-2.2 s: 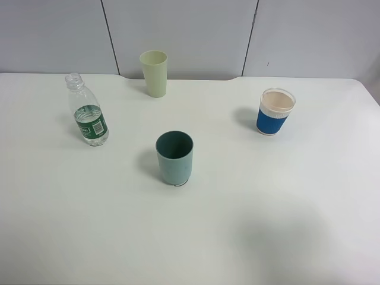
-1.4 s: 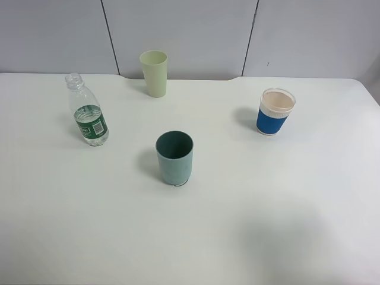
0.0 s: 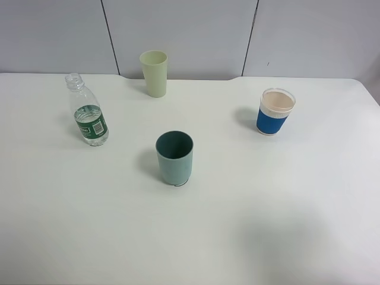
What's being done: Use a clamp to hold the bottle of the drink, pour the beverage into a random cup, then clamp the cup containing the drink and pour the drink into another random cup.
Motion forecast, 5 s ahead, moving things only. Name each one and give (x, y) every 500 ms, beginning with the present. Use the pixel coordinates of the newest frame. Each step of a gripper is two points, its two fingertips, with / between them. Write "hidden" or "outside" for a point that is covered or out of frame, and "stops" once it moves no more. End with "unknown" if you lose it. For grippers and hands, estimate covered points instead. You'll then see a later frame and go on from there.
black robot gripper: outside outside outside outside outside (17, 153)/(7, 147) (49, 168)/(26, 155) (64, 165)/(41, 153) (74, 156)/(54, 148) (84, 148)/(64, 141) (96, 142)/(70, 133)

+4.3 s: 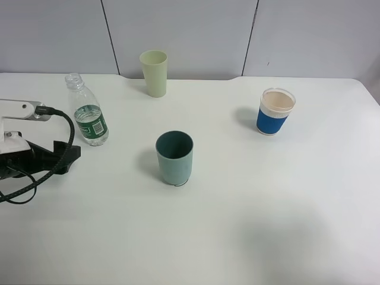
clear plastic bottle with green label: (88, 113) (88, 113) (88, 113) (88, 113) (90, 112) (90, 112) (92, 112) (94, 112) (76, 100) (61, 81) (83, 89)
black robot gripper: (80, 151)/(62, 144) (91, 144)/(68, 136) (103, 137)/(74, 128) (114, 130)/(80, 120) (119, 124)/(83, 114) (122, 120)/(84, 110) (114, 121)/(89, 114) (114, 122)/(90, 114) (98, 113)/(72, 105) (84, 99)/(54, 91) (98, 107)/(71, 92)

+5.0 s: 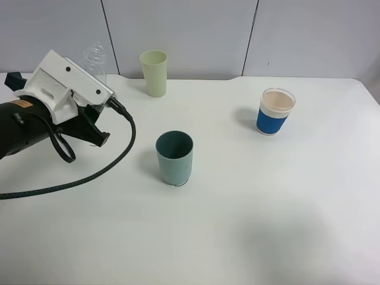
clear plastic bottle with green label: (85, 90) (104, 89) (122, 93) (132, 102) (128, 105) (125, 105) (124, 103) (123, 101) (121, 100) stops
black robot gripper: (100, 108)/(72, 93) (114, 113)/(92, 81) (124, 116)/(111, 78) (126, 119)/(124, 88) (119, 120)/(120, 90) (114, 119)/(118, 89) (113, 117)/(117, 85) (111, 114)/(116, 82) (108, 113)/(114, 81) stops

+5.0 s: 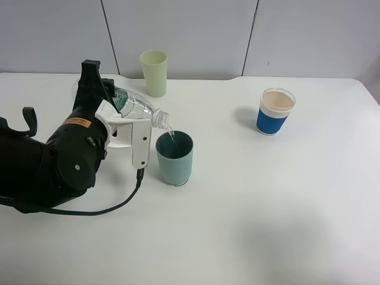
clear plastic bottle with green label: (119, 101) (119, 101) (120, 101) (123, 102) (125, 102) (124, 102) (123, 102) (123, 102) (127, 101) (131, 100) (134, 99)
black robot gripper: (106, 113)/(113, 81) (106, 113)/(113, 81) (106, 112)/(115, 81) (108, 111)/(118, 80) (109, 110)/(121, 79) (109, 109)/(122, 79) (108, 109)/(121, 79) (108, 109)/(122, 79) (111, 106)/(126, 77) (114, 103)/(132, 75) (116, 101)/(136, 74)

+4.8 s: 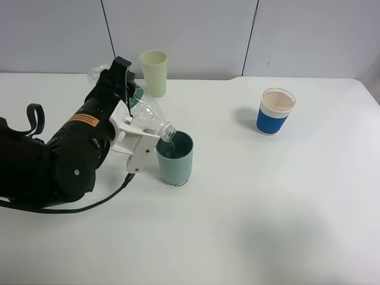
clear plastic bottle with green label: (132, 100) (138, 98) (140, 97) (121, 82) (101, 62) (74, 55) (53, 62) (64, 78) (78, 96) (84, 106) (89, 113)
black robot gripper: (115, 103)/(134, 75) (120, 98)/(141, 73) (121, 96)/(143, 72) (116, 91)/(104, 57) (114, 87)/(77, 62) (103, 76)/(65, 69) (82, 80)/(46, 74) (90, 92)/(59, 85) (100, 108)/(72, 99) (105, 118)/(78, 108) (110, 125)/(83, 115)

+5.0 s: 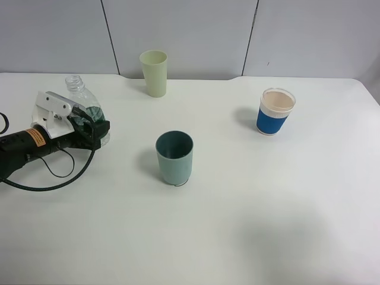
black robot gripper: (110, 125)/(83, 115) (112, 127)/(80, 113) (108, 129)/(73, 112) (82, 113)/(41, 98) outside outside outside outside outside outside outside

